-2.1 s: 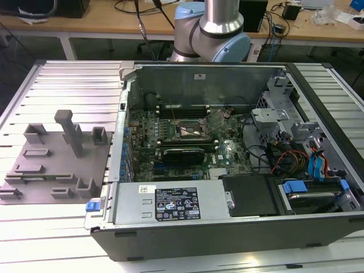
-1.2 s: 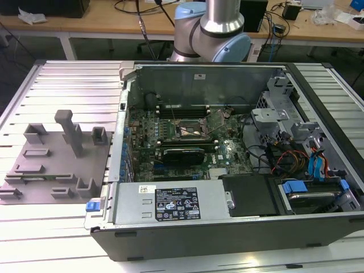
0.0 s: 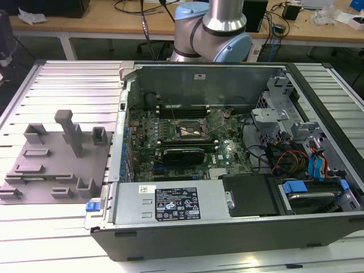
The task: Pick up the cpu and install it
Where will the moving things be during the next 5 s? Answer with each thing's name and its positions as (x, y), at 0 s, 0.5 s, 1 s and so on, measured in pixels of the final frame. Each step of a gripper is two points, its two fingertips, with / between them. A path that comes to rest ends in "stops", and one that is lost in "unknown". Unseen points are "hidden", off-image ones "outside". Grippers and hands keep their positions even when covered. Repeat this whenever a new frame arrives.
silver square CPU: (0, 76) (1, 76) (11, 76) (25, 76) (43, 76) (54, 76) (67, 76) (85, 76) (100, 76) (115, 76) (127, 76)
gripper: (9, 79)/outside (20, 79)/outside (32, 79)/(5, 79) (49, 79)/(21, 79) (63, 79)/(36, 79) (73, 79)/(47, 79) (89, 79)/(62, 79) (102, 79)/(76, 79) (117, 79)/(90, 79) (131, 79)/(105, 79) (141, 79)/(115, 79)

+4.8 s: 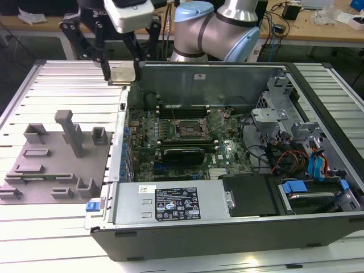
silver square CPU: (122, 76) (136, 76) (150, 76) (164, 76) (169, 76) (174, 76) (178, 78) (179, 81) (183, 88) (187, 94) (189, 99)
gripper: (137, 79)/(111, 79) (149, 79)/(123, 79) (163, 79)/(137, 79) (178, 79)/(152, 79) (187, 79)/(161, 80) (190, 79)/(165, 80) (190, 81)/(165, 81) (191, 86)/(167, 86) (194, 91)/(170, 91) (198, 97)/(174, 98) (200, 102)/(178, 102)

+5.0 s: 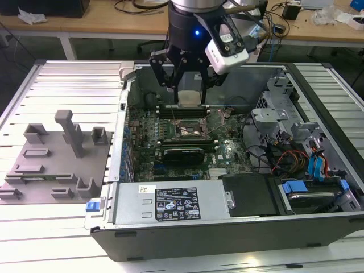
silver square CPU: (189, 99) (194, 105) (198, 110) (202, 113) (200, 113) (199, 111) (198, 110) (196, 109) stops
gripper: (200, 102)/(178, 102) (204, 108)/(182, 108) (209, 112)/(187, 112) (211, 116)/(190, 116) (210, 115)/(189, 115) (208, 114)/(189, 114) (207, 111)/(188, 111) (205, 111)/(186, 111) (202, 111)/(184, 111) stops

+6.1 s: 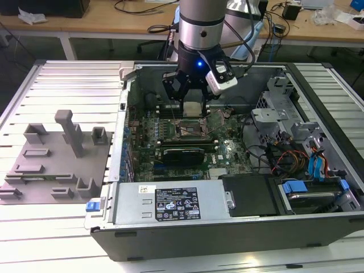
gripper: (201, 111)/(183, 111) (201, 112)/(183, 111) (201, 112)/(183, 110) (202, 113)/(184, 110) (202, 114)/(184, 110) (202, 115)/(184, 109) (202, 116)/(185, 109) (201, 116)/(186, 109) (201, 117)/(186, 109) stops

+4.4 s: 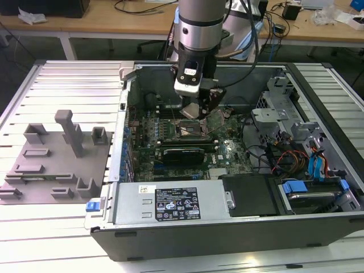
gripper: (200, 118)/(187, 109) (200, 119)/(188, 109) (199, 120)/(188, 109) (199, 121)/(189, 109) (198, 122)/(190, 110) (196, 123)/(191, 110) (195, 123)/(192, 111) stops

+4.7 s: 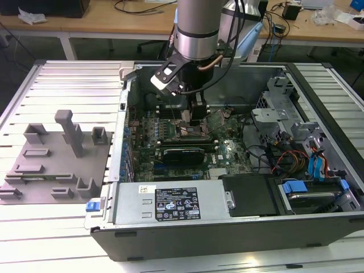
silver square CPU: (191, 116) (190, 117) (190, 118) (190, 120) (190, 121) (190, 122) (190, 124) (190, 126) stops
gripper: (193, 125)/(191, 113) (193, 126)/(191, 113) (193, 128)/(191, 116) (192, 129)/(190, 117) (192, 130)/(190, 117) (191, 132)/(189, 120) (190, 133)/(189, 121) (190, 135)/(189, 123) stops

